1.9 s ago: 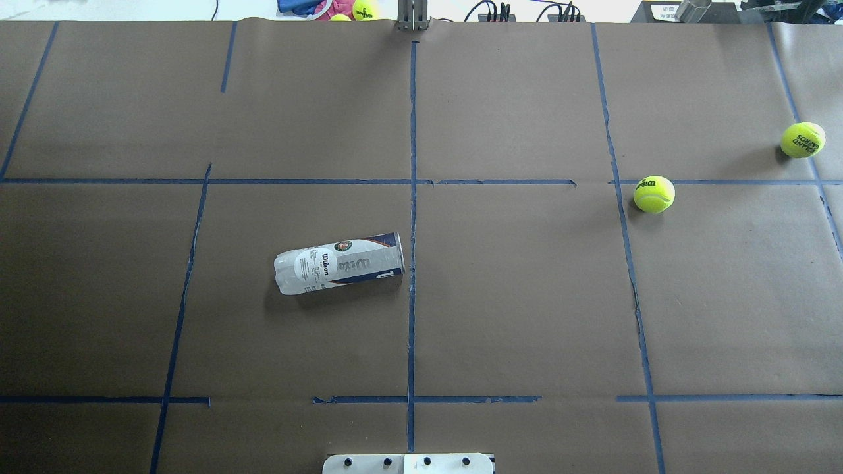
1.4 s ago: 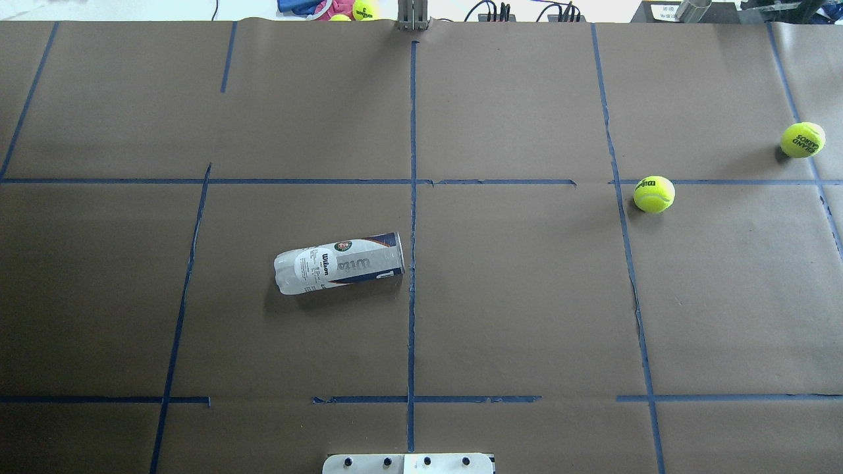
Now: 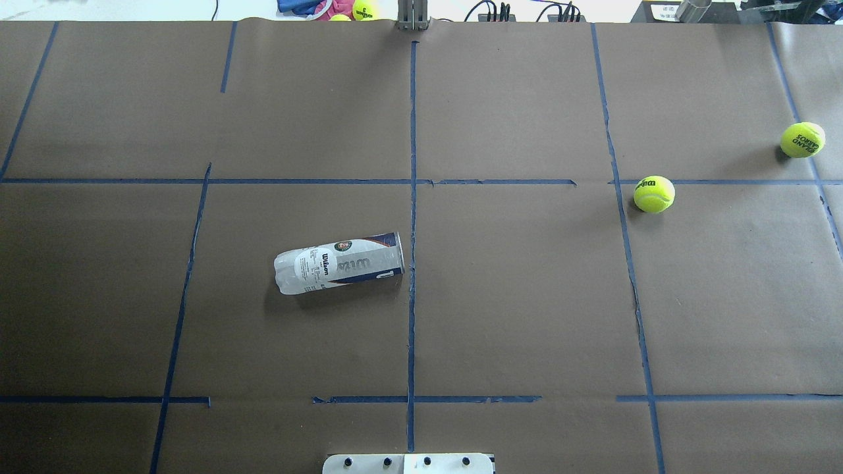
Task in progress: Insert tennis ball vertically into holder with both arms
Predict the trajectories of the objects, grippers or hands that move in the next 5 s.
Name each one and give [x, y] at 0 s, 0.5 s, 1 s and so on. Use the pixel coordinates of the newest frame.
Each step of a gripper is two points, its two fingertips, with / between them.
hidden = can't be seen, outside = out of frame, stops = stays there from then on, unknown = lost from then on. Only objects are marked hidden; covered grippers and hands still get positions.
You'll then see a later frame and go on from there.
robot's left gripper: outside outside outside outside [79, 126]/[110, 156] [236, 147]/[261, 187] [335, 187]/[354, 234] [371, 207]/[382, 255] [381, 229]/[385, 279] stops

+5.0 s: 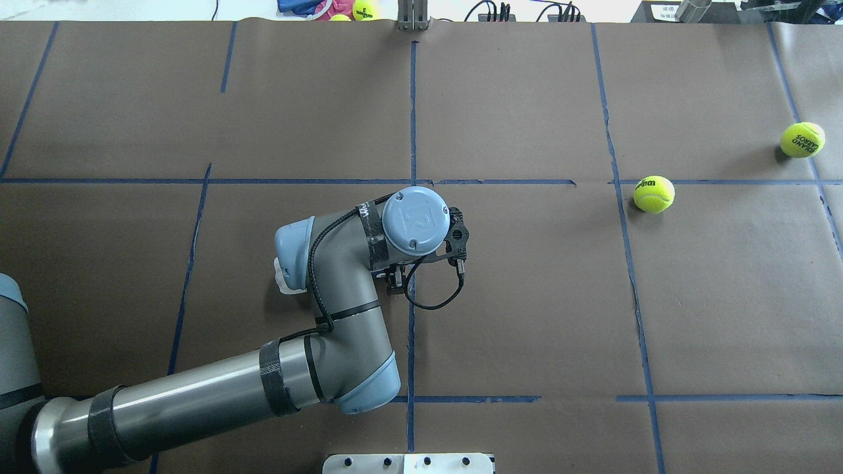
white tennis ball can: [339, 263] [339, 263] hidden hidden [379, 212] [436, 174] [434, 181] [415, 189] stops
robot's left gripper: [387, 228]/[390, 275] [382, 230]/[385, 275] [378, 231]/[381, 270] [387, 221]/[390, 257] [429, 169]/[444, 206] [447, 124]/[476, 155] [429, 137]/[462, 162] [409, 148]/[442, 171] [407, 153]/[439, 175] stops
robot's right gripper: outside outside outside outside outside outside outside [812, 169]/outside [758, 152]/[804, 143] [689, 162]/[739, 158] [657, 181]/[704, 176]

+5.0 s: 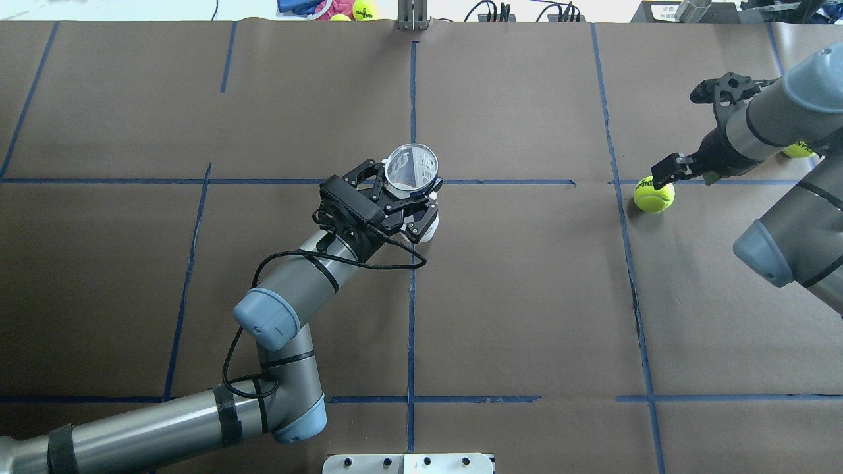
yellow tennis ball: [653, 194] [653, 194] [653, 194] [644, 189] [561, 146] [469, 120] [425, 137] [415, 149] [413, 173] hidden hidden
robot's right gripper: [656, 181]/[703, 177] [637, 190]/[682, 184] [628, 195]/[672, 188] [625, 190]/[656, 185] [545, 142]/[579, 149] [444, 103]/[481, 125] [398, 127]/[435, 149] [392, 138]/[430, 160] [389, 137]/[435, 163] [407, 130]/[460, 159] [559, 105]/[609, 118]

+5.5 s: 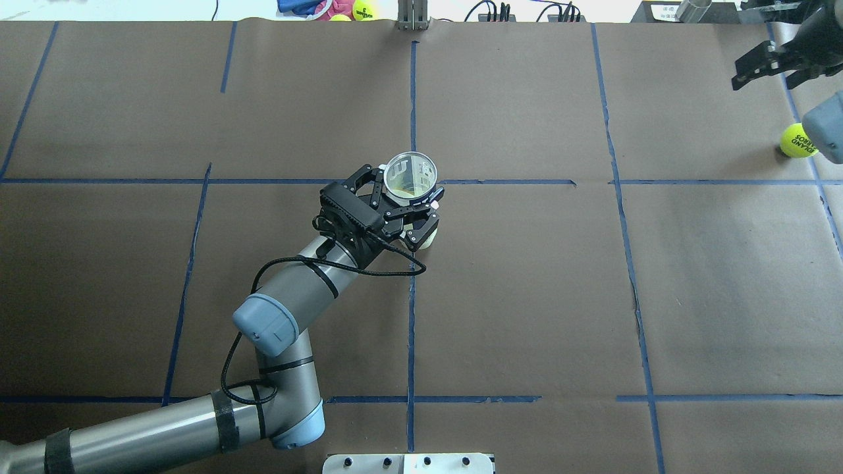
yellow tennis ball: [802, 140] [802, 140] [802, 140] [802, 140] [795, 135] [767, 108] [661, 105] [495, 129] [412, 145] [410, 164] [409, 182]
robot's right gripper: [733, 85]/[784, 84] [786, 109]/[834, 106] [792, 129]/[839, 124] [784, 143]/[831, 135] [779, 141]/[813, 134] [750, 109]/[783, 102] [639, 100]/[673, 106] [476, 118]/[513, 137] [392, 133]/[432, 153] [382, 140]/[422, 160] [377, 143]/[433, 169]

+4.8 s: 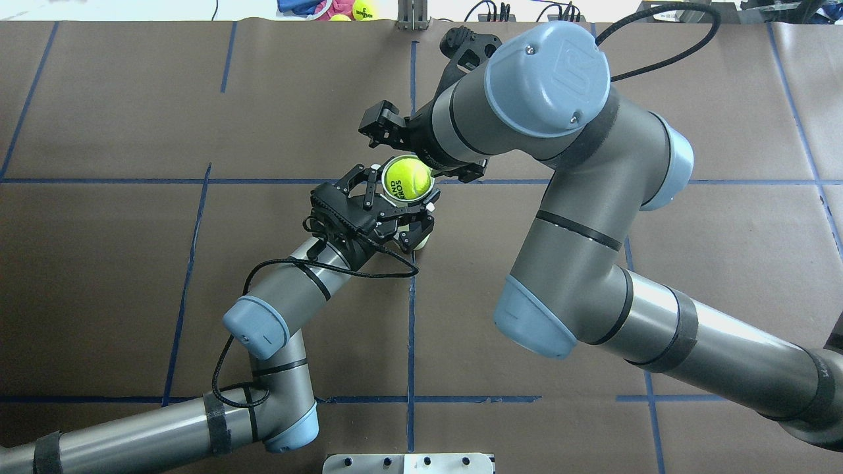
yellow tennis ball: [408, 178] [409, 193] [410, 204] stops
robot's left gripper: [398, 160]/[438, 189] [398, 159]/[439, 189] [401, 145]/[449, 178] [365, 115]/[417, 150] [284, 66]/[337, 96] [152, 43]/[200, 67] [1, 58]/[50, 71] outside outside outside outside
robot's right gripper: [376, 141]/[431, 167] [380, 140]/[436, 167] [451, 62]/[507, 97] [577, 21]/[629, 55] [692, 44]/[744, 63] [793, 75]/outside outside outside outside outside outside

